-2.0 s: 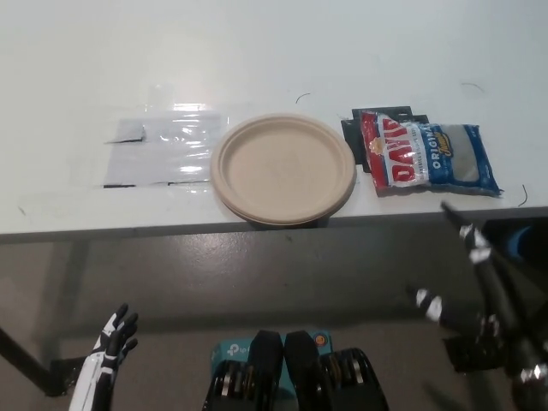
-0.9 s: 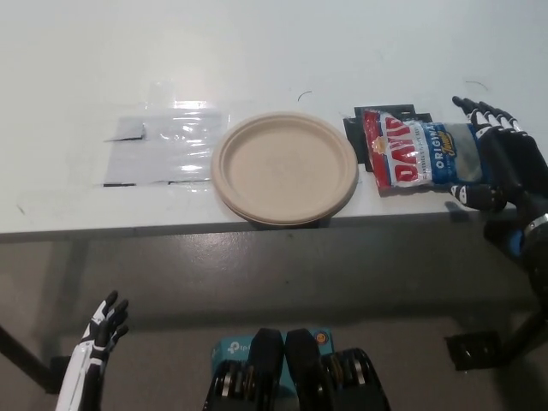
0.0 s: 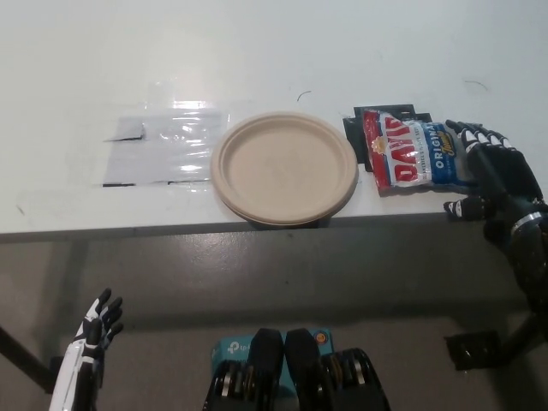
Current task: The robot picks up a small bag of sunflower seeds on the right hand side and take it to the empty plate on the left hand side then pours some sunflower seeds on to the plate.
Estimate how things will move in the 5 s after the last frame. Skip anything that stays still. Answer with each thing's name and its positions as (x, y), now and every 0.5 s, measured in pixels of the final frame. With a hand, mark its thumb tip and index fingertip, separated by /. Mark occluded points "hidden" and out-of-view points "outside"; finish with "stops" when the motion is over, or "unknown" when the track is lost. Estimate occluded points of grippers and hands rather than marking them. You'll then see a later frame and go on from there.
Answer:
red and blue sunflower seed bag: (429, 152) (429, 152) (429, 152) (426, 149) (419, 135) (431, 115) (413, 116) (399, 120) (384, 101) (354, 93) (341, 112)
left robot hand: (97, 319)/(108, 290) (96, 319)/(108, 290) (95, 319)/(107, 290) (95, 319)/(106, 289) (93, 319)/(105, 289) (86, 323)/(103, 292) (82, 324)/(100, 293) (81, 323)/(98, 292) (76, 321)/(95, 291) (72, 319)/(91, 289) (71, 313)/(89, 283)
right robot hand: (445, 206)/(448, 122) (443, 197)/(451, 119) (443, 190)/(447, 111) (438, 182)/(442, 120) (426, 167)/(431, 125) (433, 133)/(435, 109) (414, 133)/(413, 101) (401, 134)/(402, 109) (390, 116)/(393, 86) (366, 104)/(362, 68) (358, 122)/(350, 94)

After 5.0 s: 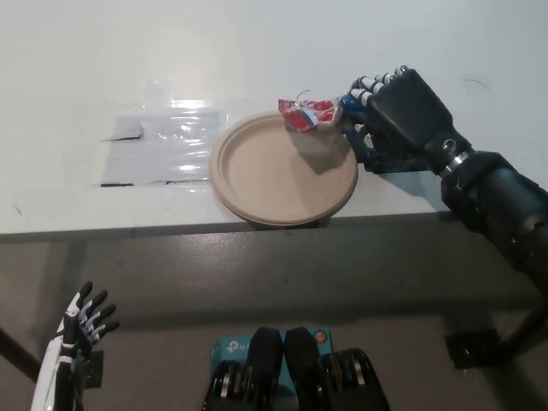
red and blue sunflower seed bag: (341, 112) (353, 121) (352, 119) (343, 107) (339, 108) (341, 119) (339, 117) (339, 103) (360, 101) (370, 104) (393, 115)
left robot hand: (71, 313)/(89, 283) (70, 312)/(88, 283) (70, 310)/(88, 282) (70, 307)/(88, 278) (69, 303)/(88, 274) (68, 301)/(88, 270) (68, 301)/(89, 270) (68, 301)/(90, 271) (67, 301)/(90, 271) (65, 311)/(87, 280) (62, 317)/(84, 287)
right robot hand: (358, 122)/(350, 94) (371, 130)/(358, 110) (370, 128)/(355, 109) (361, 115)/(346, 99) (357, 114)/(341, 103) (353, 123)/(337, 117) (350, 121)/(335, 118) (352, 108)/(338, 103) (376, 112)/(366, 94) (385, 117)/(382, 93) (406, 127)/(405, 101)

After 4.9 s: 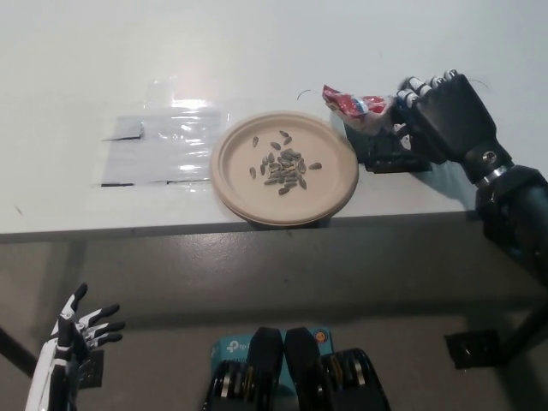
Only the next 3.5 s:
red and blue sunflower seed bag: (387, 113) (411, 120) (411, 131) (412, 142) stops
left robot hand: (63, 316)/(84, 286) (62, 321)/(84, 290) (62, 322)/(84, 291) (63, 322)/(85, 292) (63, 322)/(86, 293) (65, 312)/(87, 280) (88, 274)/(111, 244) (112, 297)/(137, 268)
right robot hand: (400, 125)/(399, 99) (425, 131)/(423, 104) (417, 151)/(408, 107) (398, 172)/(385, 117) (374, 197)/(368, 132) (369, 206)/(374, 100) (379, 265)/(425, 151) (379, 346)/(442, 243)

